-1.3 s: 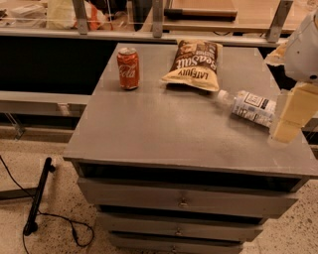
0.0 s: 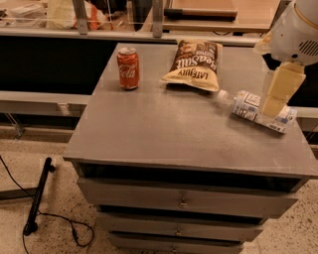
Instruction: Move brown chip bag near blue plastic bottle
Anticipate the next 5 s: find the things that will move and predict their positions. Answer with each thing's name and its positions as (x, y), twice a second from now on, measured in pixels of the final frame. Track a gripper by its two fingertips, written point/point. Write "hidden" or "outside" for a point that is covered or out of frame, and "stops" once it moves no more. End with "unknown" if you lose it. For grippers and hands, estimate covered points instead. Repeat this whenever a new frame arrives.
robot gripper: (263, 122)/(249, 63) (261, 117)/(248, 61) (247, 110)/(240, 60) (232, 95)/(234, 54) (222, 69)/(236, 40) (222, 53)/(238, 30) (218, 53)/(236, 35) (203, 62)/(227, 50) (195, 72)/(226, 63) (195, 78)/(223, 73) (200, 82)/(213, 80)

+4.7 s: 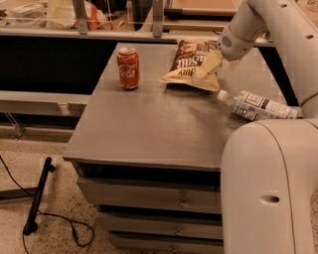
brown chip bag: (194, 65) (194, 65) (196, 64) (205, 65) (215, 66) (223, 68) (227, 70) (226, 72) (227, 76) stops
robot gripper: (195, 80)/(222, 76) (202, 82)/(212, 80) (206, 81)/(211, 80) (219, 77)/(224, 77) (232, 73)/(237, 73) (241, 72)/(246, 72) (244, 77)/(249, 77) (242, 81)/(247, 81) (238, 82)/(256, 83) (245, 71)/(284, 69) (259, 61)/(300, 61)

